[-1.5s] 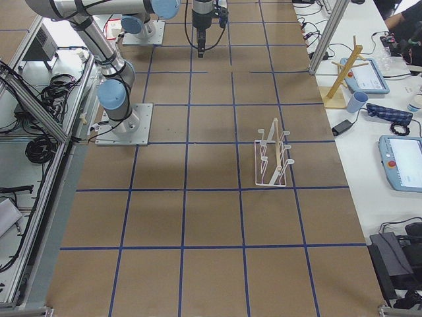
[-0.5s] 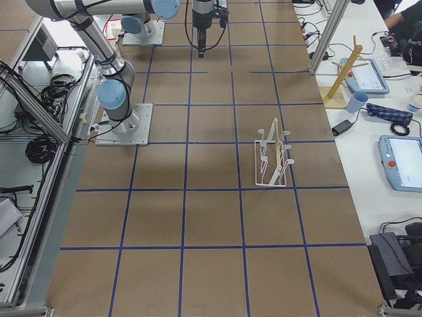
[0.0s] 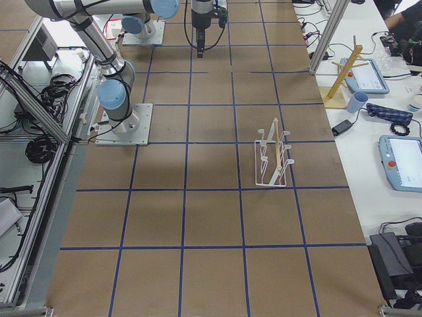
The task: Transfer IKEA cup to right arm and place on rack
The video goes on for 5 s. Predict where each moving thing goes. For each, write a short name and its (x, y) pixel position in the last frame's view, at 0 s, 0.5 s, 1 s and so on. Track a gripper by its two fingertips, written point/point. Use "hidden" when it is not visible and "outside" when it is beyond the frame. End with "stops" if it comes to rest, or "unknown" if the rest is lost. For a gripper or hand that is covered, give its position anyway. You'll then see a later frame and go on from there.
robot's left gripper: outside outside outside outside outside outside/(222, 1) outside/(219, 4) outside/(218, 2) outside outside/(216, 1) outside/(215, 3)
robot's right gripper: (200, 44)/(200, 58) (198, 44)/(198, 57) (197, 44)/(197, 58) (198, 45)/(198, 59) (199, 45)/(199, 59) (200, 45)/(200, 58) (200, 45)/(200, 59) (202, 43)/(201, 58) (205, 36)/(204, 52) (219, 18)/(212, 38) (226, 13)/(215, 32)

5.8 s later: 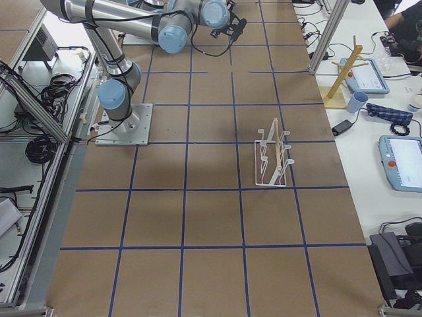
robot's left gripper: (218, 3)/(217, 3) outside outside outside outside outside outside outside (219, 0)/outside (220, 2)/outside outside
robot's right gripper: (230, 12)/(220, 31) (232, 7)/(221, 26) (233, 7)/(222, 26) (236, 1)/(223, 19) outside/(221, 12) outside/(219, 9) outside/(214, 5) outside/(212, 4) outside/(215, 1) stops

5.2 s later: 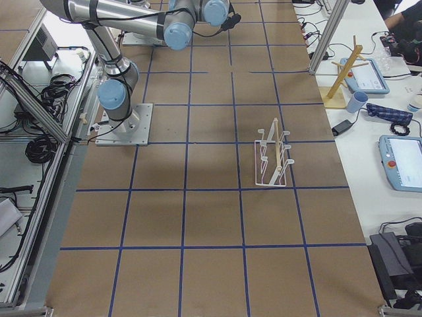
light blue cup: hidden hidden (219, 41) (219, 63) (228, 84) (239, 101) (251, 116) (256, 120) (261, 124) (263, 127) (264, 129)
robot's left gripper: outside outside (222, 1)/(224, 8) outside/(225, 6) outside outside outside stops
robot's right gripper: outside/(217, 2) (230, 14)/(220, 25) (226, 38)/(218, 49) (226, 58)/(220, 70) (235, 80)/(229, 91) (252, 99)/(246, 110) (258, 111)/(252, 121) (262, 117)/(257, 127) (267, 118)/(262, 128) (270, 120)/(265, 130) (269, 122)/(264, 133)

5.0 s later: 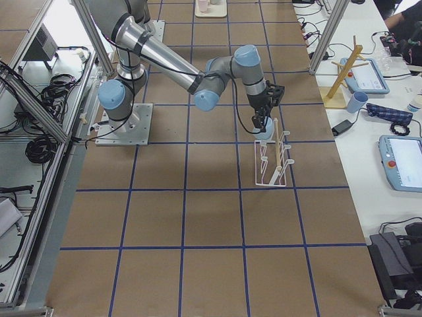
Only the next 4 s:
light blue cup: (264, 129) (265, 131) (266, 133) (264, 136) (262, 138) stops
robot's right gripper: (269, 122)/(264, 133) (269, 124)/(264, 134) (271, 127)/(266, 137) (271, 126)/(265, 138) (271, 122)/(264, 136) (252, 104)/(244, 118) (221, 82)/(213, 95) (207, 61)/(202, 75) (217, 52)/(215, 66)

